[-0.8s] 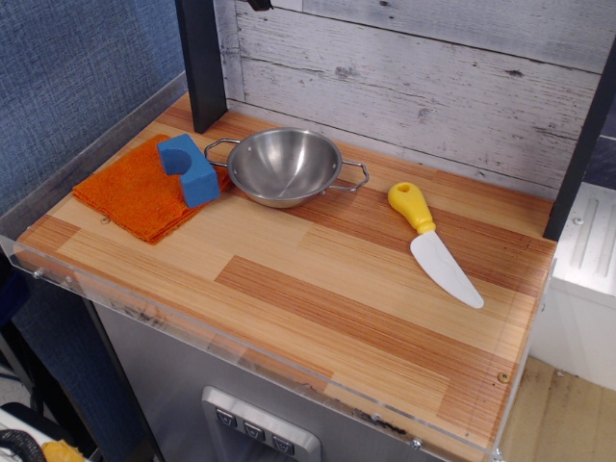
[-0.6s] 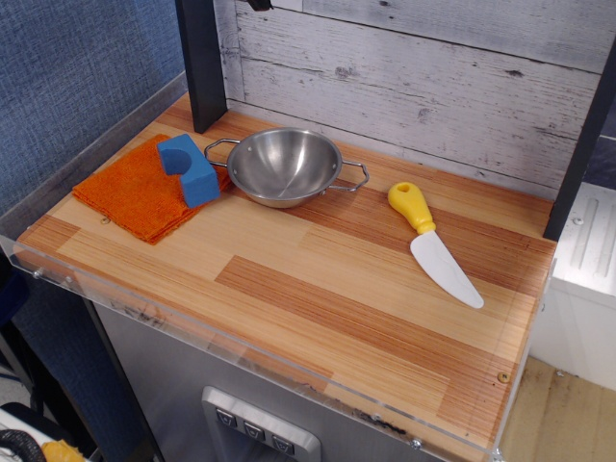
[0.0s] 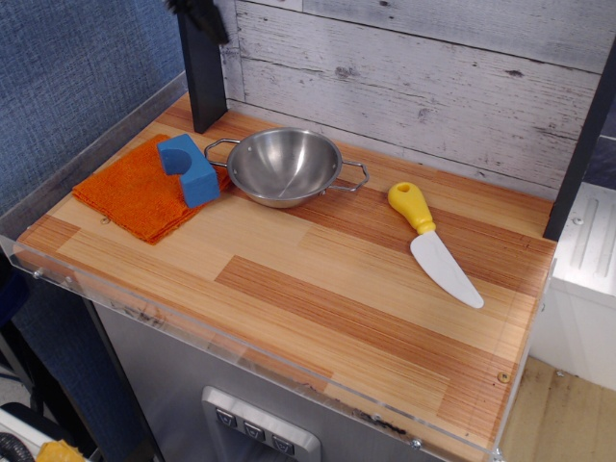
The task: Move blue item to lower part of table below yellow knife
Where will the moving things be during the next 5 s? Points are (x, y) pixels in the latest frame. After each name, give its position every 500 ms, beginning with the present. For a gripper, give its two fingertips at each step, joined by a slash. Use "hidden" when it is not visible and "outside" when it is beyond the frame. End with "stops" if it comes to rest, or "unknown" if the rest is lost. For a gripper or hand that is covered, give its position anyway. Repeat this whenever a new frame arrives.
blue arch block: (189, 170) (189, 170) (189, 170) (189, 170) (188, 165) (186, 152) (184, 139) (182, 122) (185, 90) (210, 130) (256, 199)
black robot gripper: (173, 10)/(222, 43) (160, 64)/(214, 52) (146, 116)/(204, 80) (138, 161)/(195, 132) (153, 173)/(205, 148) (161, 158)/(203, 137) (168, 144)/(201, 126) (174, 125)/(200, 111) (172, 93)/(206, 78) (199, 133)/(238, 120) (247, 201)/(285, 192)

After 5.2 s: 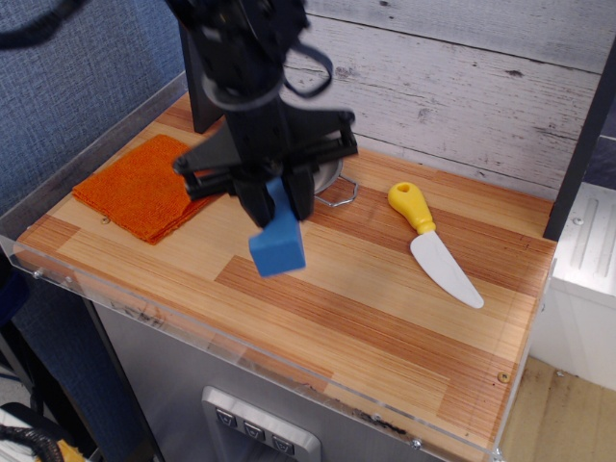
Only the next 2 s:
blue arch block: (274, 224) (285, 268) (306, 305) (315, 314) (315, 314)
black robot gripper: (266, 226)/(303, 218) (278, 269)/(314, 264) (300, 305)/(336, 302) (304, 310)/(349, 302) (297, 276)/(371, 260)

